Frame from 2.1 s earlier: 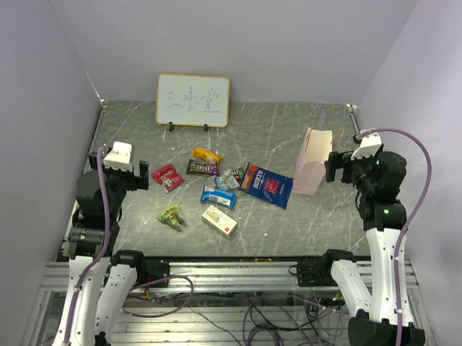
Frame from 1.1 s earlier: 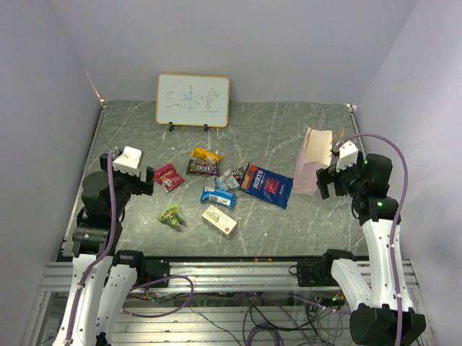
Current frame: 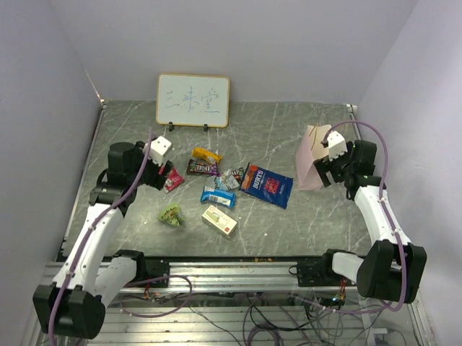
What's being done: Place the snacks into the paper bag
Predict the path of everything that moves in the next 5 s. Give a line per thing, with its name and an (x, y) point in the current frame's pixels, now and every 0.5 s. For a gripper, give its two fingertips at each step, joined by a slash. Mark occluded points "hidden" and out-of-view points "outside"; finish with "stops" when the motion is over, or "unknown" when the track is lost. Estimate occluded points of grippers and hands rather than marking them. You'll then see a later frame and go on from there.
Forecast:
blue Burts chips bag: (266, 185) (266, 185) (266, 185) (269, 185) (272, 185) (272, 186) (273, 187) (276, 190) (269, 191) (261, 187) (256, 183)
robot's left gripper: (152, 160)/(170, 172) (212, 155)/(222, 170) (248, 162)/(255, 172) (251, 168)/(258, 174) (253, 175)/(254, 176) (249, 176)/(252, 178) (247, 177)/(254, 182) (254, 183)/(256, 185) (250, 183)/(250, 183) (249, 167)/(249, 167) (252, 167)/(252, 167)
robot's right gripper: (322, 173)/(343, 162) (316, 179)/(339, 168) (314, 179)/(337, 171) (315, 180)/(338, 172) (315, 181)/(338, 172) (314, 181)/(338, 172) (314, 181)/(337, 172) (313, 182)/(336, 173) (313, 181)/(336, 172) (307, 177)/(324, 160) (273, 179)/(280, 158)

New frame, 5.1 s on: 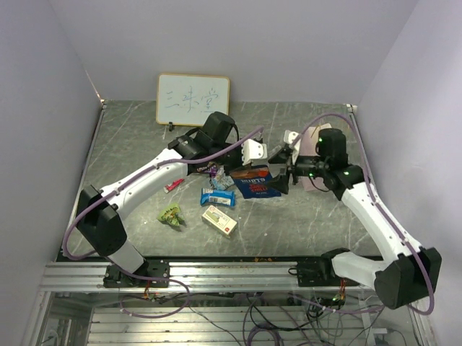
blue Burts chips bag: (255, 182) (253, 190) (260, 180) (297, 146) (333, 111) (330, 118) (324, 128) (323, 137) (323, 148) (322, 154) (322, 158)
robot's left gripper: (252, 168)/(252, 168) (249, 172)/(249, 172) (245, 164)/(245, 172) (201, 118)/(216, 143) (187, 125)/(205, 148) (188, 128)/(206, 150) (188, 129)/(206, 151) (188, 131)/(206, 153) stops
robot's right gripper: (263, 183)/(268, 161) (254, 176)/(256, 168) (264, 165)/(264, 164) (312, 106)/(313, 105) (349, 94)/(351, 94) (334, 113)/(336, 112) (331, 114)/(332, 113) (330, 115)/(331, 115) (329, 136)/(331, 135) (327, 145)/(333, 144) (328, 142)/(342, 138)

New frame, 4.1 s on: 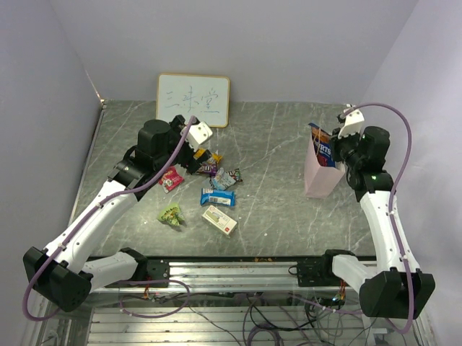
blue Burts chips bag: (323, 151) (322, 155) (321, 159) (321, 161) (322, 161) (312, 160) (304, 159) (294, 156) stops
pink paper bag: (323, 165) (322, 164) (321, 164) (320, 164) (320, 163) (313, 160) (303, 157) (298, 154) (301, 159) stops
robot's left gripper: (190, 132)/(207, 154) (191, 133)/(207, 155) (190, 133)/(207, 156) (193, 135)/(208, 158) (192, 135)/(208, 159) (191, 138)/(206, 161) (188, 138)/(204, 160) (188, 138)/(204, 161) (188, 140)/(204, 162) (175, 148)/(192, 166) (165, 165)/(180, 180)
robot's right gripper: (329, 140)/(331, 140) (326, 145)/(335, 143) (331, 146)/(345, 142) (336, 155)/(350, 152) (335, 152)/(337, 152) (320, 147)/(321, 146) (312, 143)/(313, 143) (310, 140)/(311, 140) (307, 146)/(308, 147) (304, 148)/(320, 149) (309, 154)/(327, 147)

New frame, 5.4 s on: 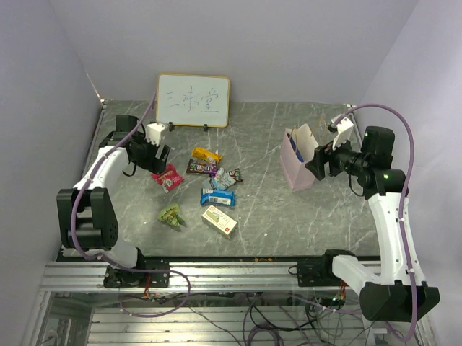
silver and light blue snack packet: (222, 180) (222, 180) (222, 180) (223, 180) (227, 171) (231, 164) (233, 161) (234, 159) (256, 147) (286, 132) (319, 115)
robot's left gripper: (150, 161)/(167, 170) (163, 168)/(176, 177) (199, 178)/(205, 187) (211, 181)/(213, 183) (215, 180)/(215, 180) (221, 161)/(221, 161) (223, 159)/(223, 159) (224, 160)/(224, 160) (223, 160)/(224, 162) (204, 140)/(215, 163) (179, 129)/(198, 151)
robot's right gripper: (306, 164)/(322, 154) (304, 171)/(319, 158) (303, 172)/(317, 160) (300, 178)/(312, 166) (297, 168)/(308, 155) (256, 170)/(262, 151) (242, 174)/(246, 159) (240, 167)/(243, 158) (243, 161)/(244, 160) (289, 137)/(290, 136) (327, 120)/(328, 120)

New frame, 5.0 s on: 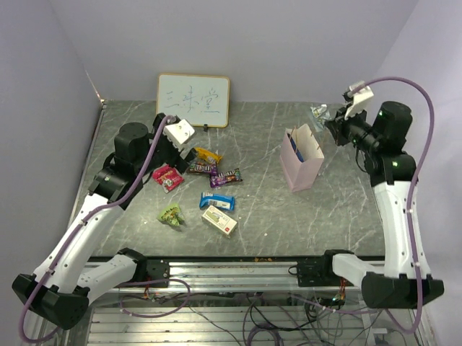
silver and light blue snack packet: (320, 115) (310, 133) (306, 137) (304, 142) (304, 150) hidden hidden hidden hidden hidden hidden
green snack packet: (170, 215) (170, 215) (170, 215) (170, 215) (170, 215) (170, 215) (170, 215) (170, 215) (171, 215) (177, 212) (182, 206)
robot's left gripper: (178, 129)/(198, 151) (176, 129)/(196, 151) (176, 128)/(195, 150) (176, 129)/(195, 151) (176, 130)/(195, 151) (173, 132)/(192, 153) (166, 155)/(181, 175) (163, 195)/(167, 218) (164, 199)/(166, 220) (171, 209)/(171, 217) (175, 206)/(175, 209)
robot's right gripper: (326, 121)/(327, 121) (316, 136)/(317, 136) (312, 139)/(314, 139) (311, 144)/(313, 143) (308, 149)/(311, 147) (306, 149)/(315, 144) (307, 143)/(319, 136) (304, 149)/(316, 141) (302, 151)/(314, 144) (301, 152)/(313, 144) (292, 150)/(301, 141)

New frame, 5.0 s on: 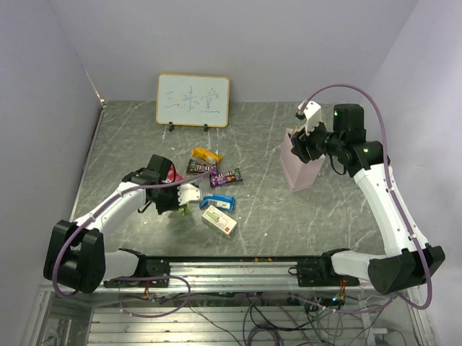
green snack packet: (182, 206) (201, 173) (215, 167) (220, 167) (220, 168) (221, 169) (255, 146) (292, 125) (311, 116) (308, 126) (308, 133)
robot's left gripper: (175, 206)/(175, 209) (194, 174)/(194, 176) (215, 168)/(215, 169) (216, 169)/(216, 170) (216, 170)/(216, 171) (217, 172)/(217, 173) (210, 161)/(215, 176) (190, 149)/(203, 170) (186, 149)/(200, 172) stops
robot's right gripper: (292, 150)/(301, 141) (254, 158)/(258, 143) (230, 176)/(230, 160) (225, 173)/(226, 161) (224, 171)/(224, 163) (226, 167)/(226, 166) (262, 145)/(262, 144) (311, 110)/(312, 110) (313, 120)/(315, 119) (309, 128)/(311, 128) (311, 135)/(312, 135)

